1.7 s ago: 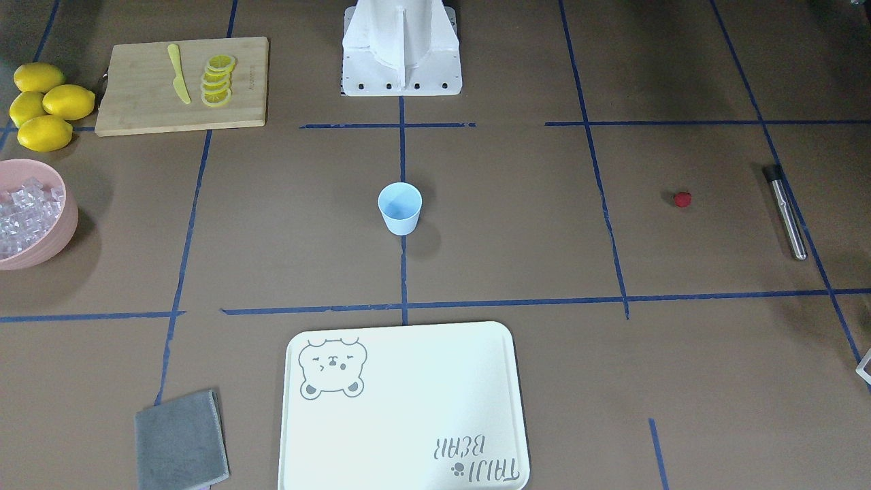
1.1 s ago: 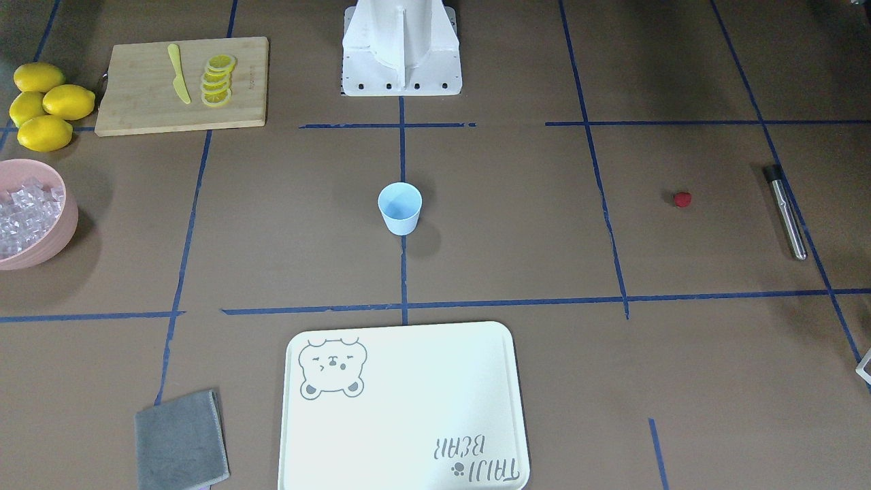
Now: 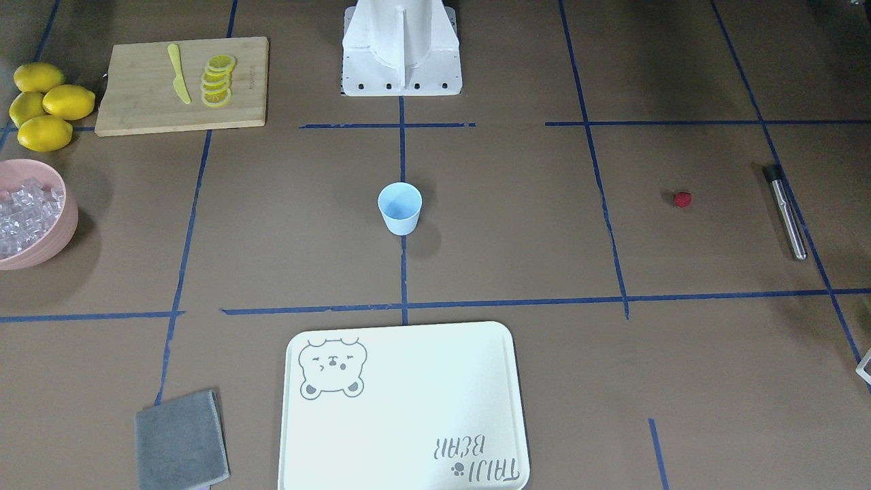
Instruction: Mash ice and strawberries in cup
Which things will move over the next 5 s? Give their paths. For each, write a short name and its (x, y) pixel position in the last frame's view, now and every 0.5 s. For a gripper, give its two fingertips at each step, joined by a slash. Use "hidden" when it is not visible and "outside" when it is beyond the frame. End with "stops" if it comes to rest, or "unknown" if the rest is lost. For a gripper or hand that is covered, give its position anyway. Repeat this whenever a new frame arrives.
clear ice cube: (37, 206) (37, 206) (37, 206) (37, 206) (37, 206) (35, 204) (33, 202) (61, 182) (165, 175) (294, 171) (393, 171)
robot's right gripper: outside outside (37, 201)/outside (38, 203)/(5, 187) (41, 206)/(8, 190) (40, 205)/(16, 193) (38, 202)/(25, 195) (64, 180)/(50, 175) (216, 152)/(203, 147) (360, 150)/(346, 145) (408, 176)/(395, 170)

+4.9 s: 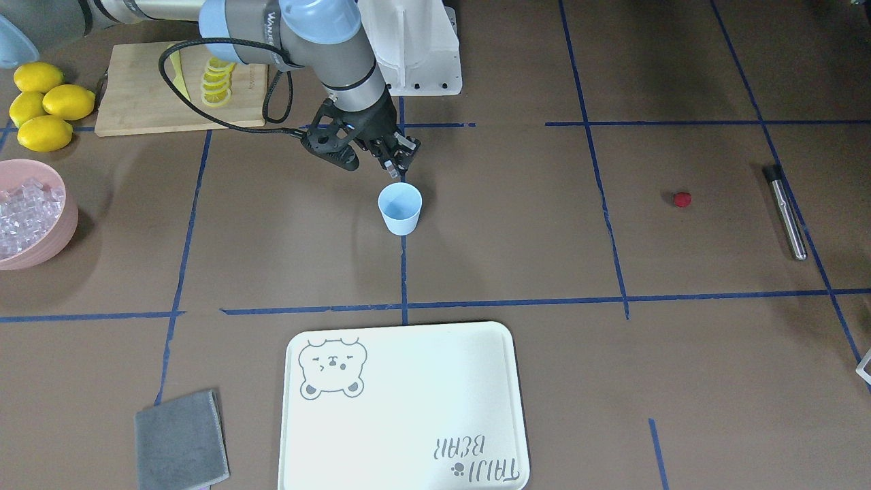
clear ice cube: (392, 169) (396, 180) (399, 191) (399, 208) stops
robot's right gripper: (405, 172)/(392, 166) (407, 185)/(394, 178) (410, 190)/(396, 184) (415, 192)/(392, 182) (375, 195)/(334, 176) (222, 189)/(177, 181) (74, 183)/(17, 189) (15, 185)/outside (3, 192)/outside (23, 193)/outside (26, 195)/outside

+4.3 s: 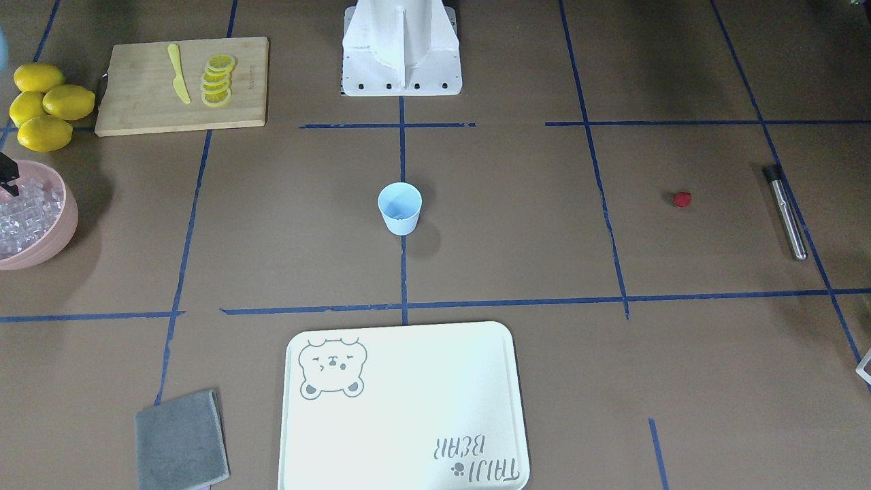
clear ice cube: (9, 206) (9, 206) (9, 206) (8, 205) (14, 201) (123, 185) (231, 168) (294, 176) (349, 188) (400, 200) (400, 212)
robot's right gripper: (16, 193)/outside (26, 194)/outside (24, 199)/outside (13, 205)/outside (12, 199)/outside (85, 176)/(71, 178) (239, 166)/(228, 164) (358, 181)/(348, 177) (407, 196)/(397, 191) (413, 196)/(402, 191) (415, 197)/(391, 186)

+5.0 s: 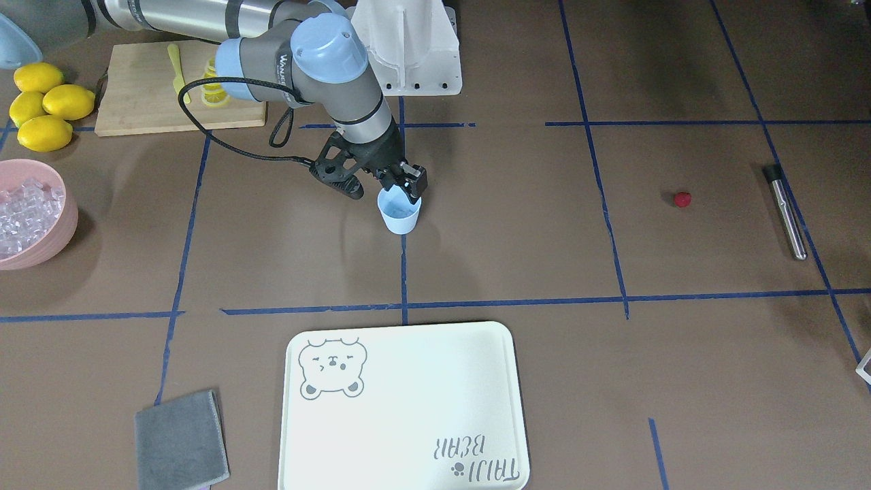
clear ice cube: (22, 219) (22, 219) (22, 219) (22, 219) (22, 219) (22, 219) (22, 219) (22, 219) (65, 210) (123, 198) (197, 188)
robot's right gripper: (413, 197)/(390, 186) (333, 184)/(291, 172) (174, 188)/(125, 187) (54, 184)/outside (27, 196)/outside (32, 209)/outside (37, 214)/outside (35, 218)/outside (31, 217)/(18, 221) (76, 201)/(63, 204) (222, 180)/(211, 180)

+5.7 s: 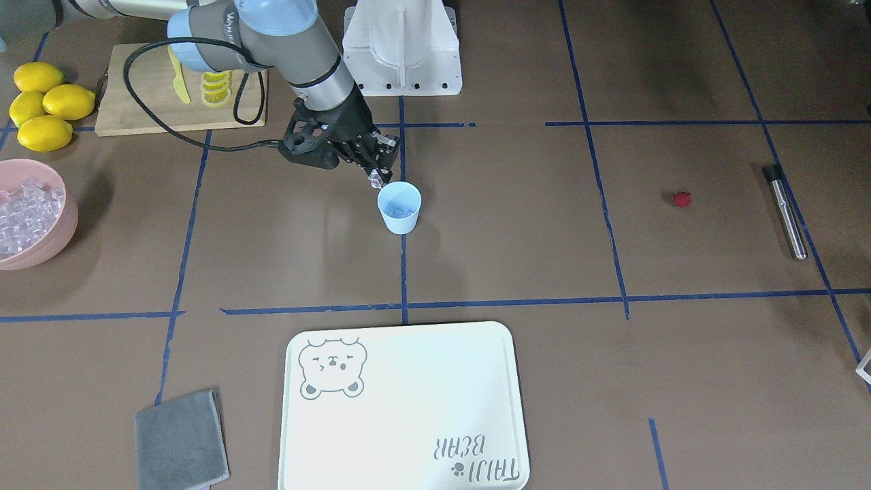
clear ice cube: (376, 178) (382, 190) (389, 201) (395, 210) stops
robot's left gripper: outside/(870, 114) outside/(869, 114) outside/(869, 114) outside/(866, 115) (859, 142)/(817, 134) (796, 161)/(756, 155) (739, 181)/(697, 181) (705, 193)/(663, 194) (696, 203)/(655, 202) stops
robot's right gripper: (387, 177)/(376, 175) (403, 180)/(393, 178) (408, 183)/(389, 179) (400, 183)/(367, 176) (261, 174)/(216, 170) (114, 170)/(64, 173) (32, 167)/outside outside stops

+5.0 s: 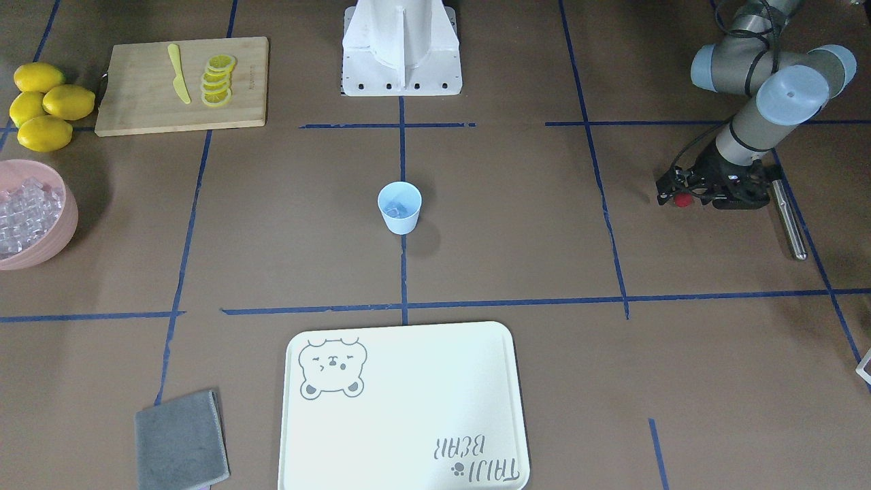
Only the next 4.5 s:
red strawberry: (682, 199) (674, 197) (662, 194) (561, 177) (474, 170) (411, 182) (408, 191) (407, 199) stops
robot's left gripper: (698, 203)/(659, 203) (691, 204)/(662, 204) (664, 200)/(650, 199) (582, 188)/(568, 186) (459, 175)/(445, 173) (411, 191)/(396, 189) (408, 192)/(392, 190) (417, 191)/(384, 185) (447, 190)/(415, 183) (591, 210)/(560, 202)

